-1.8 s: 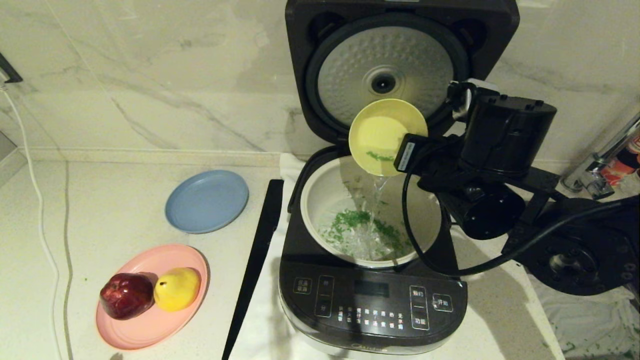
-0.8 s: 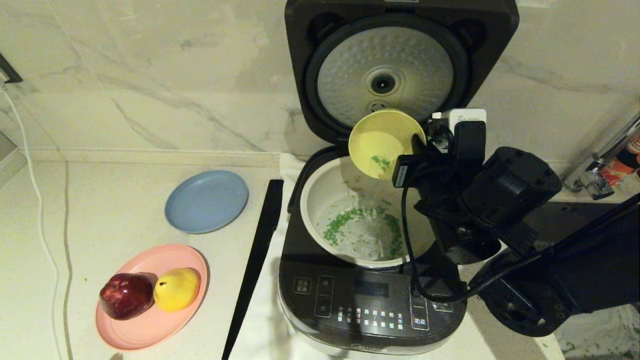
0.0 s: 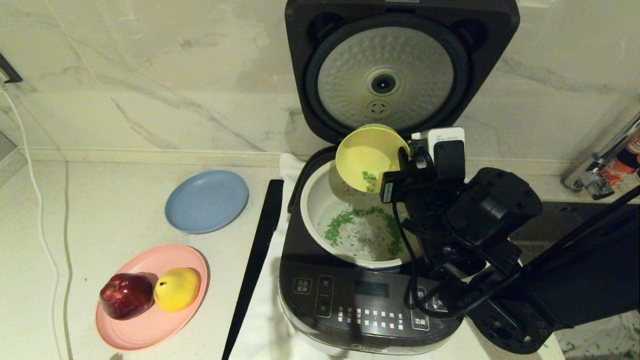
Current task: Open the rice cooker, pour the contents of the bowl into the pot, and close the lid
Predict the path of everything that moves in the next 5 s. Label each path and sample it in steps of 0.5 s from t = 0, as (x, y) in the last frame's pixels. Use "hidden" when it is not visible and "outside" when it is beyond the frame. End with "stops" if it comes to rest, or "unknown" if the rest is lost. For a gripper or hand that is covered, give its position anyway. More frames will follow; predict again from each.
yellow bowl: (373, 158) (370, 164) (365, 170) (363, 170) (363, 168) (363, 167) (364, 167) (365, 167) (364, 165) (368, 159) (386, 147)
robot's right gripper: (404, 158) (401, 164) (397, 168) (395, 167) (395, 169) (397, 162) (405, 148) (403, 158) (399, 159) (399, 161) (421, 145)

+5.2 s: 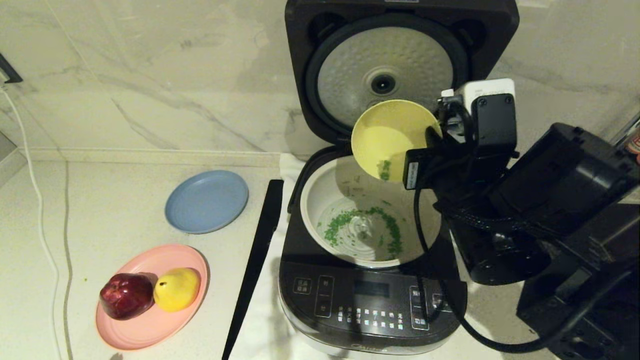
yellow bowl: (396, 141) (449, 152) (526, 200) (597, 243) (622, 250) hidden hidden hidden hidden hidden hidden
robot's right gripper: (432, 139) (474, 138) (565, 212) (639, 259) outside outside outside outside outside outside outside

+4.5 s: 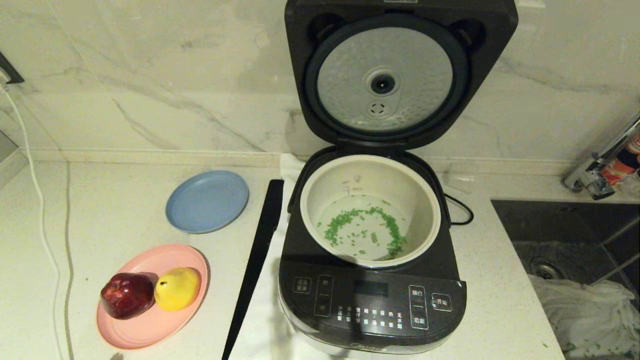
yellow bowl: hidden hidden hidden hidden hidden hidden hidden hidden (611, 244) (575, 244) (517, 221)
robot's right gripper: outside outside outside outside outside outside outside outside outside (605, 253) (546, 223)

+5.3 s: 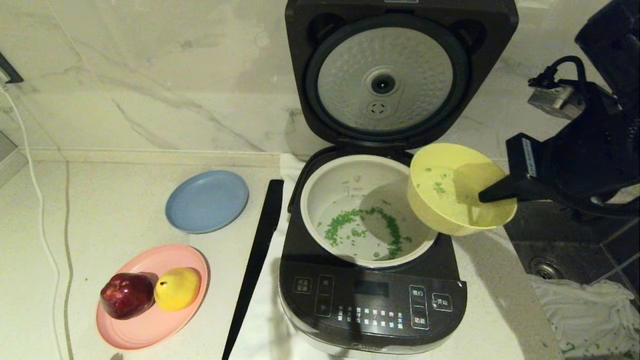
yellow bowl: (461, 190) (402, 164) (386, 153) (382, 149) (380, 152) (375, 154) stops
robot's right gripper: (492, 194) (431, 168) (415, 161) (411, 158) (411, 158) (406, 154) stops

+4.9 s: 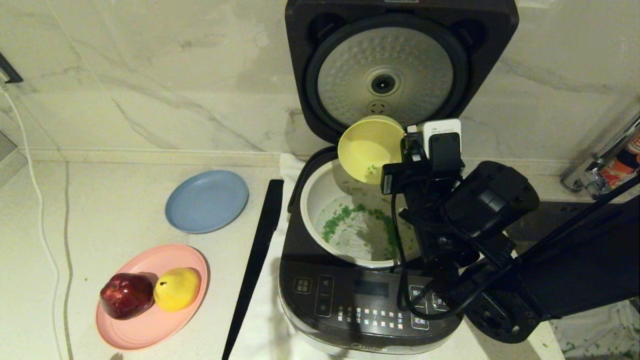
yellow bowl: (374, 150) (371, 152) (380, 137) (399, 124) (453, 181) (507, 237) (541, 287) (522, 311) (511, 321) (501, 322) (497, 324)
robot's right gripper: (405, 150) (401, 153) (415, 136) (431, 119) (483, 141) (581, 242) (573, 299) (548, 319) (537, 328) (528, 331) (536, 325)

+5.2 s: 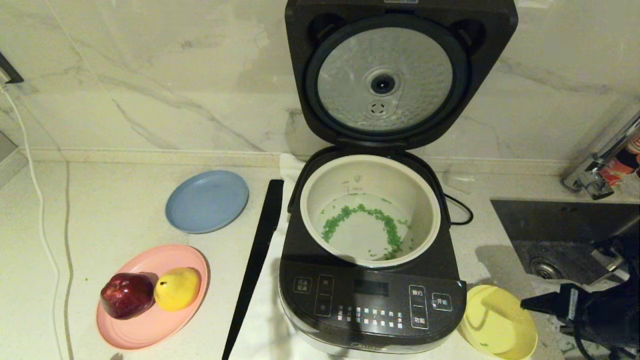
robot's right gripper: (550, 314) (624, 286) outside outside outside (628, 225) (624, 209) (621, 200) (611, 195) (603, 187) (602, 181)

